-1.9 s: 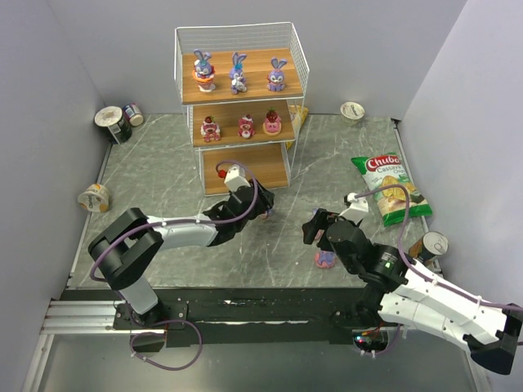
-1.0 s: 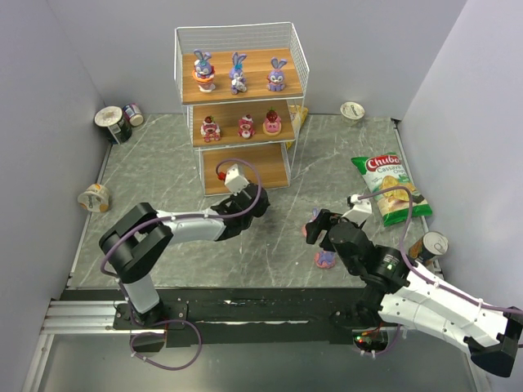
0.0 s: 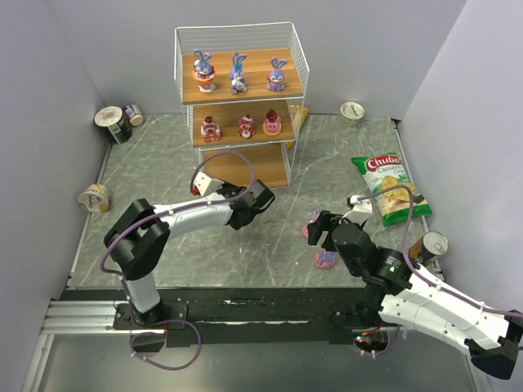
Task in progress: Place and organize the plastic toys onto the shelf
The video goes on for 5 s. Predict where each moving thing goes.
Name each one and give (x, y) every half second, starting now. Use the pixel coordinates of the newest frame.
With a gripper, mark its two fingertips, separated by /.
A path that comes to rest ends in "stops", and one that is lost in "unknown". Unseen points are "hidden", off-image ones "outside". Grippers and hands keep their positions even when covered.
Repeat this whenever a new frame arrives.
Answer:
robot's left gripper: (225, 186)/(225, 186) (210, 186)/(210, 186) (216, 176)/(216, 176) (215, 176)/(215, 176) (214, 175)/(214, 175) (216, 174)/(216, 172) (216, 177)/(219, 165) (215, 181)/(220, 162) (217, 176)/(220, 158) (214, 177)/(217, 159) (205, 187)/(208, 169)
robot's right gripper: (310, 225)/(334, 228) (309, 225)/(333, 228) (308, 226)/(332, 228) (306, 226)/(331, 227) (304, 226)/(329, 227) (304, 226)/(328, 227) (304, 226)/(328, 227) (303, 227)/(327, 228) (302, 227)/(326, 228) (301, 227)/(326, 228) (291, 226)/(309, 226)

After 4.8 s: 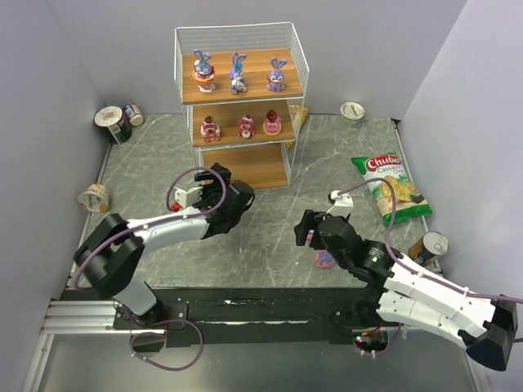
robot's left gripper: (211, 182)/(214, 164) (177, 195)/(185, 178) (170, 199)/(182, 183) (168, 199)/(180, 184) stops
robot's right gripper: (296, 228)/(319, 228) (270, 214)/(270, 214) (226, 188)/(226, 188) (220, 184)/(220, 184) (227, 191)/(227, 191) (224, 189)/(224, 189) (221, 188)/(221, 188) (223, 188)/(223, 188) (219, 188)/(219, 188) (214, 188)/(214, 188) (213, 189)/(213, 189)

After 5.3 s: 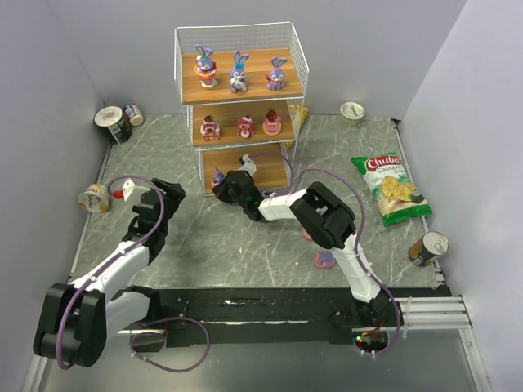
robot's left gripper: (166, 200)/(178, 185) (166, 200)/(178, 184) (166, 200)/(178, 184) (168, 201)/(181, 185) (197, 203)/(213, 190) (287, 210)/(310, 213) (302, 223)/(326, 232) (302, 223)/(316, 227) (254, 199)/(269, 198) (241, 181)/(255, 178) (243, 181)/(257, 178)
robot's right gripper: (215, 189)/(215, 189) (221, 188)/(221, 188) (225, 186)/(225, 186) (235, 193)/(235, 193) (261, 194)/(280, 202) (322, 207)/(342, 218) (333, 214)/(355, 223) stops

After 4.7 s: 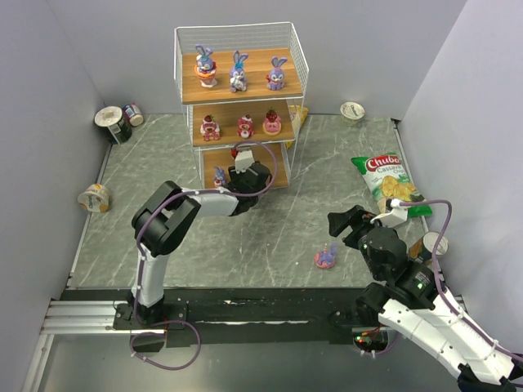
purple bunny lying on pink donut: (325, 257) (325, 257) (325, 257) (325, 257) (325, 257) (325, 257) (325, 257) (325, 257) (325, 257) (319, 256) (303, 244)
robot's left gripper: (243, 180)/(257, 178) (243, 180)/(257, 176) (240, 180)/(261, 175) (242, 184)/(262, 179) (243, 184)/(259, 180) (237, 182)/(255, 177) (237, 183)/(261, 178) (247, 196)/(272, 192) (240, 212)/(266, 207) (247, 218)/(273, 215) (228, 223)/(254, 215)
robot's right gripper: (329, 214)/(351, 222) (329, 214)/(351, 222) (329, 215)/(350, 222) (328, 215)/(349, 223) (328, 215)/(349, 223) (328, 215)/(349, 222) (328, 214)/(348, 222) (325, 219)/(346, 227) (321, 238)/(341, 246) (328, 248)/(332, 250) (315, 239)/(315, 239)

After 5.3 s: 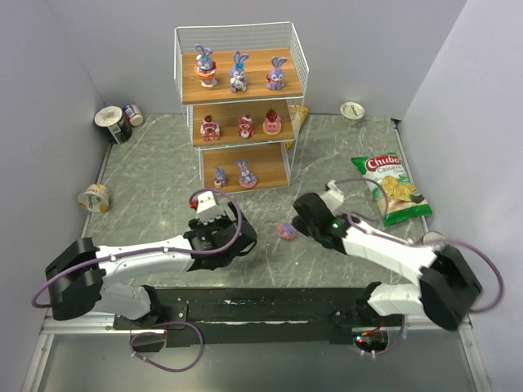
purple bunny lying on pink donut: (288, 230) (277, 221) (277, 220) (277, 220) (279, 217) (273, 196) (270, 189) hidden hidden hidden hidden
robot's left gripper: (214, 226)/(240, 214) (194, 226)/(218, 211) (186, 226)/(210, 212) (184, 227)/(209, 212) (183, 227)/(207, 212) (176, 226)/(201, 211) (171, 223)/(195, 209) stops
robot's right gripper: (296, 220)/(296, 220) (282, 204)/(288, 207) (281, 204)/(284, 206) (282, 208)/(286, 210) (284, 209)/(284, 209) (280, 181)/(280, 181) (276, 174)/(276, 174) (278, 174)/(278, 174) (277, 169)/(277, 169) (276, 167)/(277, 169) (273, 163)/(277, 170)

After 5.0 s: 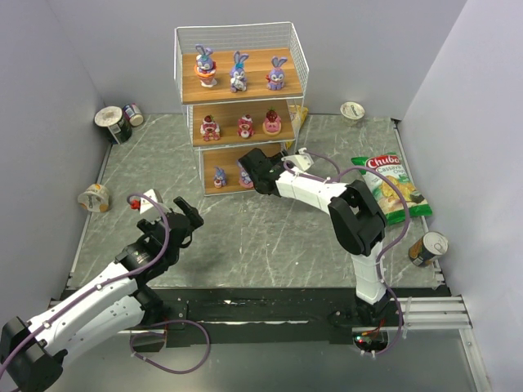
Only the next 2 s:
robot's left gripper: (170, 224)/(194, 209) (170, 224)/(193, 209) (172, 223)/(195, 210) (164, 215)/(185, 202) (148, 225)/(169, 211)
robot's right gripper: (273, 163)/(278, 170) (273, 158)/(282, 173) (293, 178)/(308, 198) (312, 203)/(334, 211) (319, 228)/(342, 226)

